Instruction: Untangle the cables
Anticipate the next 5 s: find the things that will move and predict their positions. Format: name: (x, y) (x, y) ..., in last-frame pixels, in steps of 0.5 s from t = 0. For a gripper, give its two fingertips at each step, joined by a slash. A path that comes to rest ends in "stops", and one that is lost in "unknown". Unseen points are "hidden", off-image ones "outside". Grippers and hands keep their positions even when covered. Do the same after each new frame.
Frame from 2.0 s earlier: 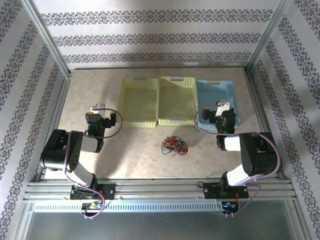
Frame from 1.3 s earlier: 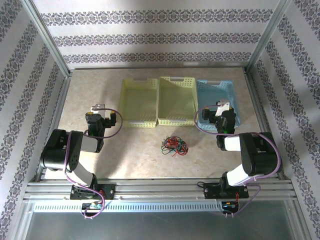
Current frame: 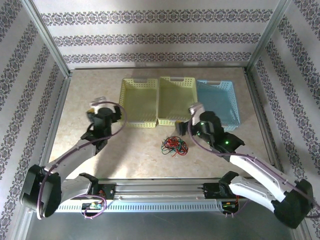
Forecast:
bundle of red, green and black cables: (174, 146) (174, 146) (174, 146) (179, 147) (180, 143) (179, 137) (178, 135) (177, 134) (177, 133) (174, 126) (170, 132)
thin black cable: (175, 145) (175, 145) (175, 145) (180, 145) (182, 141) (182, 134) (183, 129) (188, 122) (194, 116) (195, 109) (189, 116)
thin black cable: (174, 145) (174, 145) (174, 145) (179, 146) (180, 143) (180, 137) (179, 135) (179, 134) (178, 133) (176, 126) (171, 132)
thin black cable: (175, 146) (175, 146) (175, 146) (179, 147) (180, 144) (180, 139) (179, 137) (178, 136) (178, 134) (175, 128) (171, 134)
robot's left gripper: (94, 109)/(113, 105) (145, 115)/(161, 117) (158, 120)/(173, 127) (168, 122)/(181, 132) (158, 124)/(171, 135) (160, 132)/(171, 145) (173, 139)/(177, 143) (169, 143)/(170, 144) (169, 139)/(169, 140) (168, 132)/(169, 133) (161, 138)/(162, 139)
robot's right gripper: (178, 120)/(195, 114) (175, 151)/(182, 145) (178, 148)/(178, 148) (184, 129)/(184, 128) (182, 121)/(182, 121) (182, 112)/(182, 112) (182, 110)/(182, 110) (211, 96)/(211, 96) (229, 74)/(229, 74) (240, 63)/(240, 63) (229, 92)/(229, 93)

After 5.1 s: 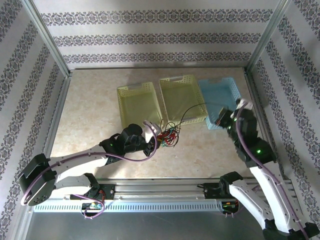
bundle of red, green and black cables: (169, 135) (174, 137) (173, 140) (172, 140) (172, 140) (172, 140) (173, 140) (174, 138) (176, 136) (178, 134) (172, 145)
thin black cable: (187, 119) (183, 129) (182, 131) (182, 131) (182, 131) (183, 131) (184, 131) (188, 130) (193, 129) (197, 128) (205, 132)
thin black cable: (170, 135) (175, 137) (174, 139) (174, 139) (174, 140) (174, 140) (174, 140) (177, 138) (179, 135) (181, 133) (174, 143)
thin black cable: (170, 136) (174, 139) (174, 141) (173, 142) (173, 142) (173, 142) (174, 142) (175, 140) (177, 137) (178, 135) (172, 146)
robot's left gripper: (160, 139)/(161, 140) (165, 141)/(166, 142) (165, 142)/(166, 144) (165, 143)/(166, 144) (165, 143)/(166, 144) (165, 143)/(166, 144) (166, 143)/(167, 144) (166, 143)/(167, 144) (166, 144)/(167, 144) (169, 138)/(170, 139) (162, 145)/(164, 147)
robot's right gripper: (224, 109)/(224, 109) (210, 129)/(218, 133) (184, 128)/(187, 128) (184, 131)/(187, 131) (183, 131)/(186, 131) (182, 134)/(187, 134) (182, 137)/(186, 137) (184, 135)/(187, 135) (185, 133)/(186, 133) (197, 129)/(197, 129) (217, 132)/(217, 132)

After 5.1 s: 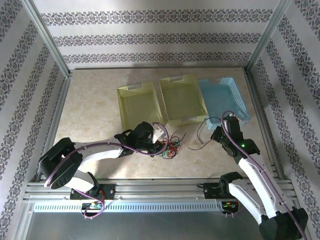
thin black cable: (206, 133) (222, 101) (223, 100) (215, 110) (209, 118) (209, 120) (217, 114) (226, 108) (220, 111) stops
robot's left gripper: (162, 145)/(164, 147) (162, 146)/(164, 148) (164, 145)/(165, 147) (165, 145)/(167, 147) (167, 145)/(169, 147) (167, 144)/(169, 146) (167, 143)/(169, 145) (166, 143)/(168, 145) (166, 142)/(168, 145) stops
robot's right gripper: (219, 132)/(219, 132) (229, 99)/(229, 99) (232, 89)/(232, 89) (222, 105)/(222, 105) (214, 115)/(214, 115) (215, 117)/(215, 117) (231, 104)/(231, 104) (241, 103)/(241, 103) (222, 105)/(222, 105) (223, 102)/(229, 107) (192, 119)/(200, 121)

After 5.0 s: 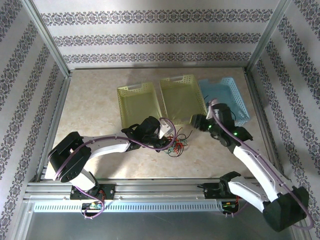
bundle of red, green and black cables: (175, 145) (174, 145) (178, 144) (180, 143) (182, 148) (184, 151) (185, 151) (187, 149) (191, 142) (189, 145) (188, 147)
thin black cable: (178, 143) (178, 143) (181, 141) (184, 141) (184, 146) (184, 150) (185, 150) (187, 148) (191, 140) (191, 142) (190, 145)
thin black cable: (175, 146) (175, 146) (178, 145) (181, 145) (182, 149) (184, 152) (185, 151) (187, 149) (191, 143) (190, 145) (189, 147)
robot's left gripper: (168, 141)/(170, 143) (167, 141)/(169, 144) (167, 141)/(169, 144) (167, 141)/(169, 144) (166, 142)/(169, 145) (170, 139)/(173, 143) (176, 138)/(178, 142) (178, 139)/(181, 143) (181, 138)/(184, 142) (177, 138)/(180, 144) (177, 140)/(182, 147)
robot's right gripper: (193, 119)/(201, 120) (190, 132)/(197, 134) (187, 135)/(187, 135) (205, 127)/(205, 127) (208, 124)/(208, 124) (187, 129)/(194, 129) (192, 145)/(198, 146) (194, 153)/(194, 153) (190, 137)/(190, 137) (188, 137)/(188, 137) (188, 139)/(188, 139)

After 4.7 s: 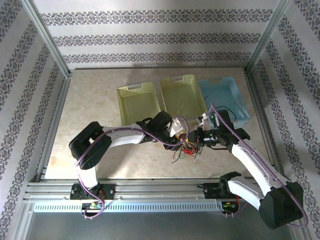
bundle of red, green and black cables: (189, 148) (188, 146) (186, 148) (183, 149) (180, 149) (177, 150) (175, 149) stops
thin black cable: (190, 145) (190, 144) (188, 145) (187, 142) (191, 135) (197, 128) (218, 102) (230, 83) (221, 109) (225, 113) (227, 114)
thin black cable: (190, 148) (189, 147) (186, 148) (184, 149) (182, 149) (180, 149) (178, 147) stops
robot's left gripper: (178, 140)/(181, 145) (174, 140)/(179, 149) (176, 134)/(182, 143) (182, 138)/(182, 138) (178, 138)/(179, 139) (167, 145)/(167, 145) (163, 145)/(163, 145) stops
robot's right gripper: (186, 140)/(186, 140) (189, 139)/(189, 139) (187, 139)/(187, 139) (187, 137)/(187, 137) (204, 129)/(204, 129) (218, 116)/(218, 116) (244, 85)/(244, 85) (242, 70)/(242, 70) (233, 96)/(235, 97) (225, 101)/(234, 106) (187, 135)/(193, 135)

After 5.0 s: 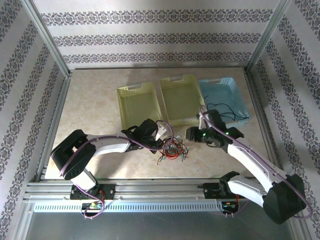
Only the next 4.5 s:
bundle of red, green and black cables: (174, 149) (173, 148) (174, 147) (176, 142) stops
thin black cable: (177, 147) (176, 147) (179, 145) (194, 137) (193, 140) (194, 139) (207, 121) (220, 104) (242, 74) (245, 65)
robot's right gripper: (187, 134)/(194, 134) (180, 149)/(186, 149) (186, 145)/(186, 145) (213, 135)/(213, 135) (207, 137)/(213, 141) (204, 140)/(205, 141) (217, 119)/(217, 119) (241, 88)/(241, 88) (254, 62)/(254, 62) (260, 55)/(260, 55)

